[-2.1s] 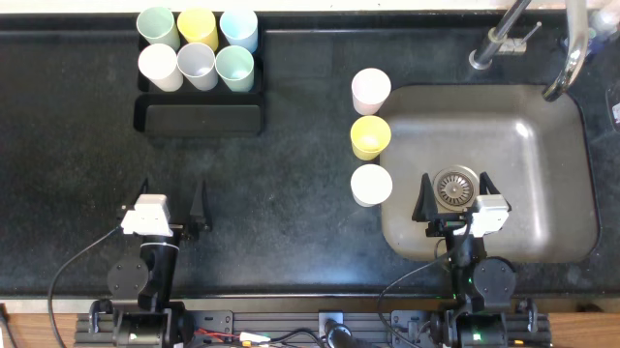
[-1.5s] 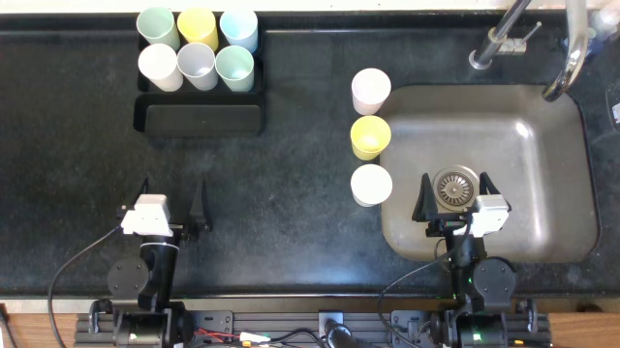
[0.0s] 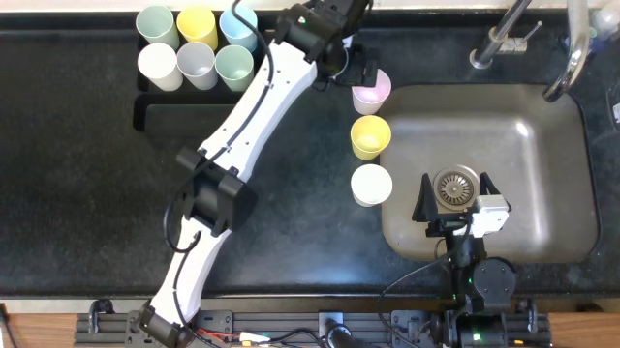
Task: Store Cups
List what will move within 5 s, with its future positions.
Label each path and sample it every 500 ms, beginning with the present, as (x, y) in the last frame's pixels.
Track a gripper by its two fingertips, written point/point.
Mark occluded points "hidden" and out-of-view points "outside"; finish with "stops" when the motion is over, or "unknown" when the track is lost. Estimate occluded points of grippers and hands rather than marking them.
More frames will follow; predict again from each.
pink cup: (371, 91) (371, 91) (371, 91) (371, 91) (358, 93) (358, 91) (324, 28) (211, 74) (155, 103) (151, 103) (149, 102)
robot's left gripper: (325, 70)/(371, 77) (319, 80)/(364, 83) (320, 84)/(364, 87) (319, 85)/(363, 88) (338, 88)/(343, 88) (340, 87)/(340, 87) (302, 34)/(302, 34) (161, 74)/(161, 74) (138, 107)/(139, 107) (128, 123)/(128, 122) (135, 118)/(135, 117)

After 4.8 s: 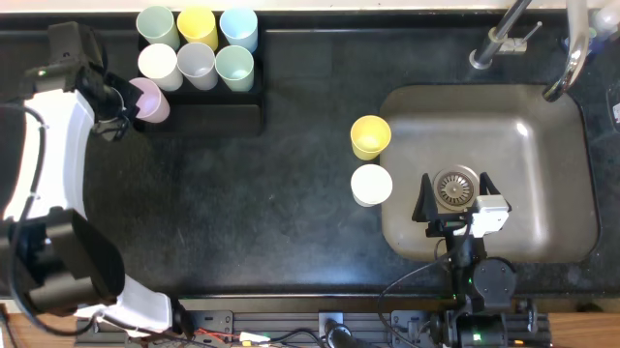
yellow cup: (370, 137) (370, 137) (370, 137) (370, 137) (370, 137) (372, 135) (372, 135) (364, 134) (356, 126) (320, 108) (192, 86)
robot's left gripper: (131, 116)/(132, 115) (137, 119)/(137, 119) (126, 136)/(156, 100) (280, 101)/(331, 99) (312, 143)/(361, 146) (318, 147)/(364, 149) (317, 140)/(363, 140) (313, 138)/(358, 136) (340, 125)/(341, 125) (302, 112)/(303, 112) (170, 97)/(171, 97)

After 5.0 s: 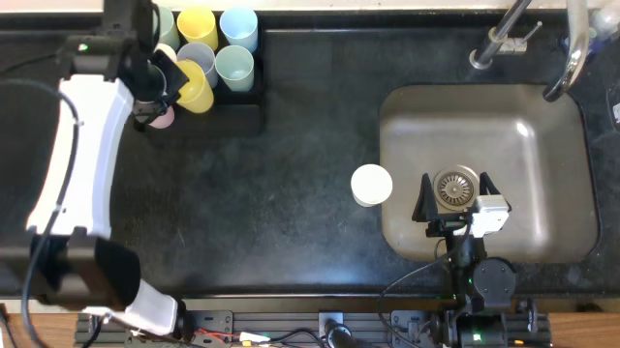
yellow cup: (192, 86) (192, 95) (193, 99) (195, 103) stops
robot's left gripper: (170, 97)/(171, 97) (172, 103)/(173, 103) (178, 106)/(178, 106) (178, 116)/(183, 113) (155, 128)/(195, 101) (120, 177)/(179, 171) (141, 169)/(197, 172) (149, 177)/(202, 180) stops

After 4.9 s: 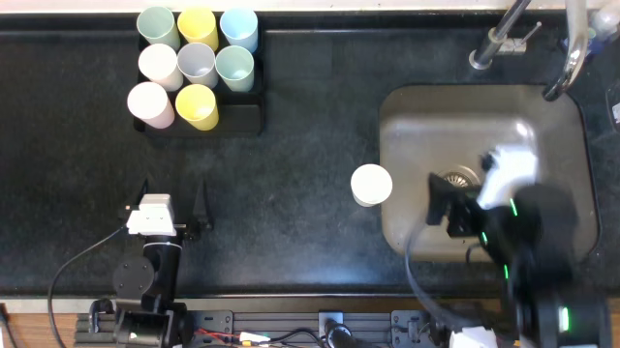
white cup: (371, 186) (371, 186) (371, 186) (370, 188) (313, 87) (269, 90) (235, 97) (239, 109) stops
robot's right gripper: (437, 175)/(497, 172) (387, 189)/(432, 170) (379, 183)/(418, 160) (388, 179)/(388, 179) (341, 86)/(341, 86) (257, 76)/(257, 76) (250, 86)/(250, 86) (254, 98)/(254, 98) (259, 105)/(259, 105) (243, 120)/(269, 83) (257, 66)/(295, 32)

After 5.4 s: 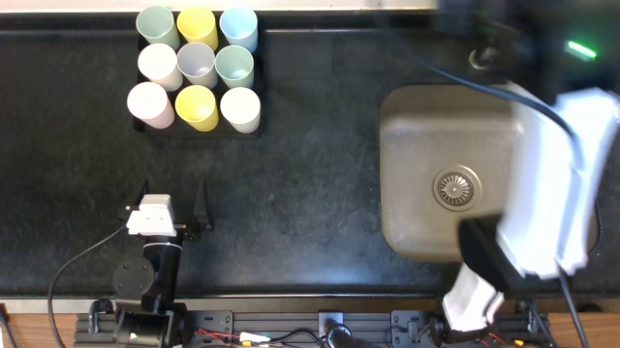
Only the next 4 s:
robot's right gripper: outside (462, 115)/(532, 115) (443, 148)/(504, 146) (425, 169)/(477, 167) (425, 177)/(477, 176) stops

